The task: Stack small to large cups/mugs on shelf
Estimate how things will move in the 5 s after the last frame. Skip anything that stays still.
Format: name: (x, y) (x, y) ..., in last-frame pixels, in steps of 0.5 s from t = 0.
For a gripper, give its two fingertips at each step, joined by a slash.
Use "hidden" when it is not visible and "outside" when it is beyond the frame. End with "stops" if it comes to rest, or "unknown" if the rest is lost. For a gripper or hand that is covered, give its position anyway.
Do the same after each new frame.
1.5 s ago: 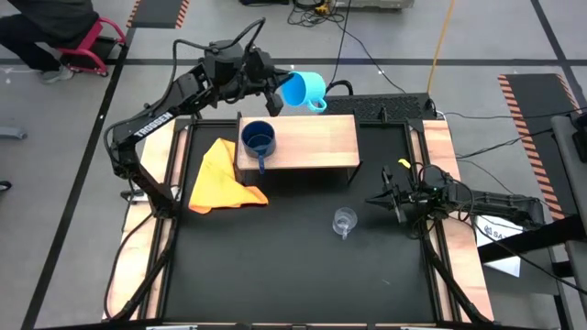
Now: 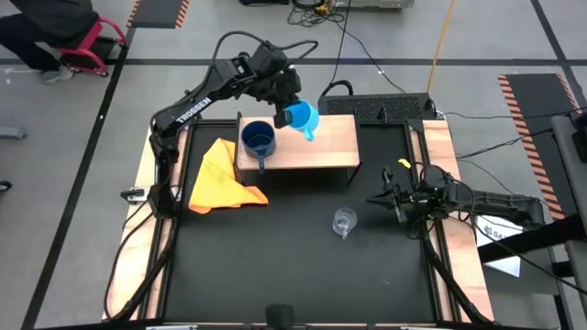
light blue mug: (302, 118) (298, 131) (298, 138) (293, 143) (293, 148) (294, 148) (295, 146) stops
left gripper: (300, 104)/(300, 100) (297, 117)/(298, 114) (298, 124)/(299, 120) (295, 130)/(296, 127) (296, 135)/(296, 131) (296, 135)/(297, 132) (297, 133)/(298, 130) stops

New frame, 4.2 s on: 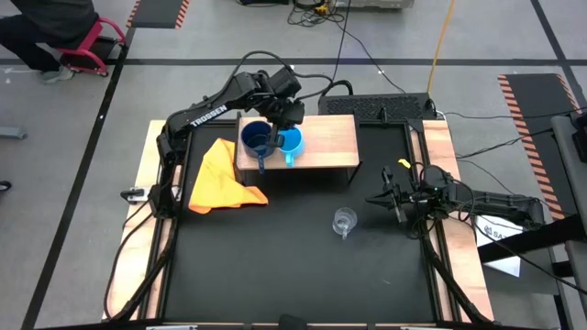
left gripper: (293, 131)/(293, 127) (293, 131)/(294, 127) (296, 130)/(297, 126) (298, 128)/(299, 123) (299, 126)/(300, 120) (299, 125)/(301, 118) (293, 124)/(295, 118) (288, 123)/(289, 119) (282, 110)/(283, 107) (235, 92)/(236, 89) (216, 110)/(217, 107)

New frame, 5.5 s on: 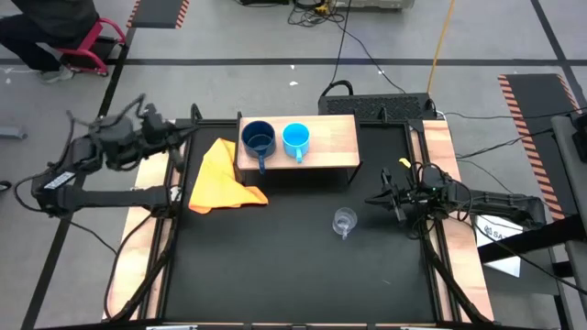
left gripper: (198, 129)/(198, 126) (193, 143)/(193, 140) (207, 152)/(207, 150) (223, 166)/(223, 162) (231, 179)/(230, 176) (234, 191)/(234, 188) stops

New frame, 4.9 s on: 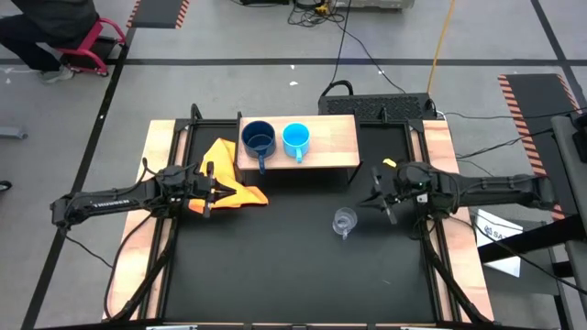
right gripper: (357, 206)/(357, 204) (352, 203)/(352, 200) (351, 203)/(351, 200) (351, 209)/(350, 207) (348, 211)/(347, 209) (348, 209)/(347, 206) (348, 210)/(346, 206) (348, 212)/(345, 207) (348, 214)/(345, 207) stops

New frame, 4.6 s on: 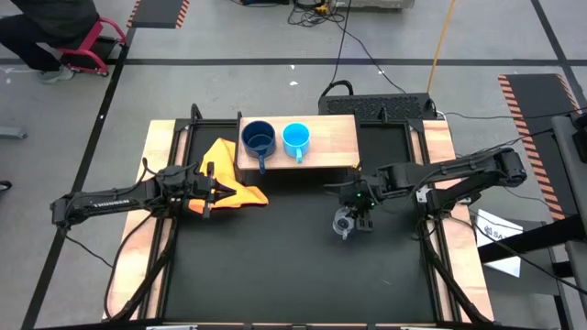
right gripper: (348, 217)/(344, 205) (347, 217)/(343, 206) (346, 217)/(342, 206) (346, 217)/(342, 207) (345, 215)/(342, 208) (345, 214)/(343, 209) (345, 212)/(343, 209) (345, 212)/(344, 209) (348, 205)/(347, 202) (351, 205)/(350, 202) (354, 208)/(354, 205)

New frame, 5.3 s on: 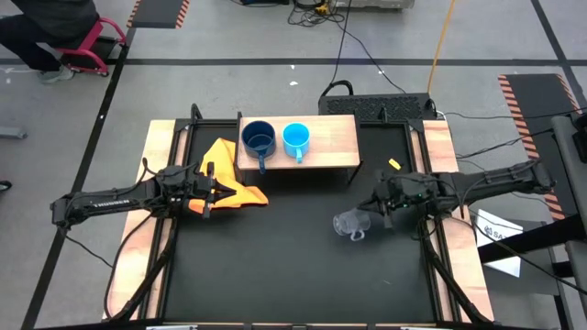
clear cup with handle: (351, 223) (351, 222) (350, 221) (350, 221) (346, 210) (340, 185) (340, 165) (340, 149) (340, 133) stops
right gripper: (357, 209)/(356, 206) (357, 208)/(356, 206) (357, 208)/(356, 205) (356, 208)/(356, 205) (355, 198)/(355, 195) (351, 173)/(351, 171) (348, 153)/(348, 150) (346, 136)/(346, 134) (345, 120)/(345, 117) (342, 115)/(342, 113) (340, 119)/(340, 116)

